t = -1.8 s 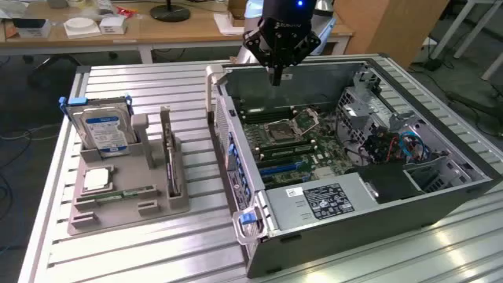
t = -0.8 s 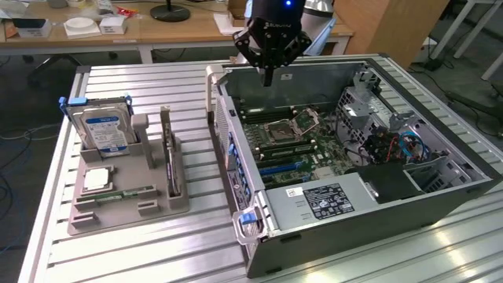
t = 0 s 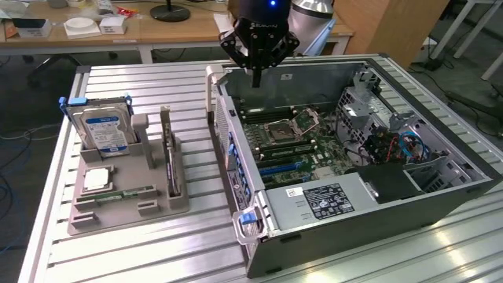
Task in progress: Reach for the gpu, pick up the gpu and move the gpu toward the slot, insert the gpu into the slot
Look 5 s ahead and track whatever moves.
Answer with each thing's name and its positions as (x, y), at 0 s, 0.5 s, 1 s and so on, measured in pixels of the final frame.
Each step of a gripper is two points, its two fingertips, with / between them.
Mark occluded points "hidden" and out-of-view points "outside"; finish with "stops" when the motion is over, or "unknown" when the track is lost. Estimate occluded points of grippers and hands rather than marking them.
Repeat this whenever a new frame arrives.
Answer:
gripper: (254, 86)/(254, 86) (248, 86)/(248, 86) (243, 87)/(243, 87) (238, 88)/(238, 88) (233, 88)/(233, 88) (228, 89)/(228, 89) (217, 90)/(216, 90) (204, 91)/(203, 91) (190, 93)/(190, 93) (176, 95)/(176, 95) (162, 96)/(162, 96)

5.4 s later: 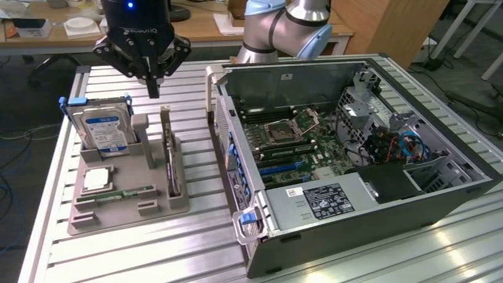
gripper: (155, 97)/(155, 97) (155, 97)/(155, 97) (155, 97)/(155, 97) (155, 97)/(154, 97) (162, 97)/(147, 97) (165, 96)/(141, 98) (164, 101)/(141, 103) (165, 109)/(142, 112) (166, 113)/(143, 116) (167, 117)/(144, 120) (168, 121)/(145, 124)

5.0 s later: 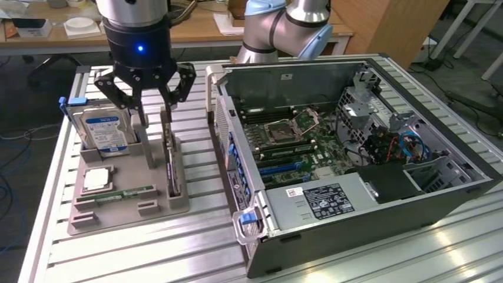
gripper: (168, 121)/(145, 124) (169, 124)/(146, 128) (170, 128)/(147, 131) (171, 133)/(149, 136) (172, 137)/(150, 141) (173, 141)/(151, 144) (175, 144)/(154, 148) (176, 148)/(156, 151) (177, 151)/(157, 154) (178, 154)/(158, 158) (179, 157)/(159, 160)

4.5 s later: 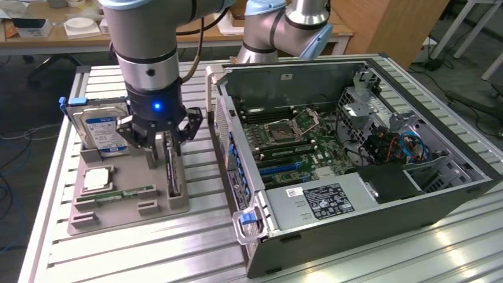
gripper: (178, 154)/(158, 158) (179, 157)/(159, 160) (179, 160)/(160, 163) (180, 162)/(161, 166) (181, 164)/(162, 168) (181, 164)/(162, 168) (177, 165)/(165, 168) (177, 166)/(166, 168) (175, 166)/(167, 167) stops

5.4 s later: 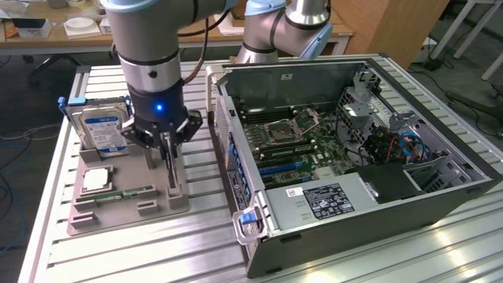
graphics card: (168, 147) (167, 141) (166, 135) (165, 129) (163, 122) (162, 114) (161, 107) (159, 97) (158, 90) (157, 84) (167, 81)
gripper: (174, 156)/(165, 158) (173, 149)/(164, 151) (172, 144)/(162, 145) (170, 136)/(161, 138) (169, 130)/(159, 131) (168, 121)/(158, 122) (166, 112)/(156, 113) (164, 102)/(154, 103) (163, 92)/(152, 93) (162, 86)/(150, 87) (172, 85)/(161, 86)

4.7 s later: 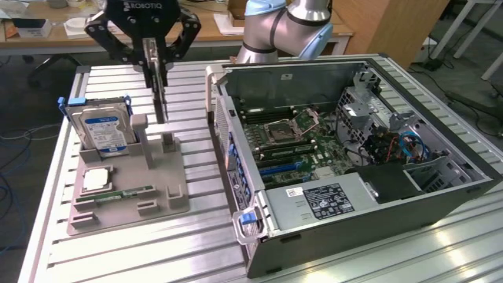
graphics card: (156, 82) (173, 80) (185, 81) (195, 82) (203, 83) (206, 83) (211, 83) (221, 83) (233, 84) (246, 85) (259, 86)
gripper: (163, 86)/(151, 87) (178, 85)/(167, 86) (189, 86)/(178, 87) (200, 87)/(189, 88) (205, 88)/(194, 89) (206, 89)/(196, 89) (211, 88)/(200, 89) (220, 88)/(210, 89) (233, 88)/(223, 89) (246, 88)/(236, 89) (259, 88)/(250, 89)

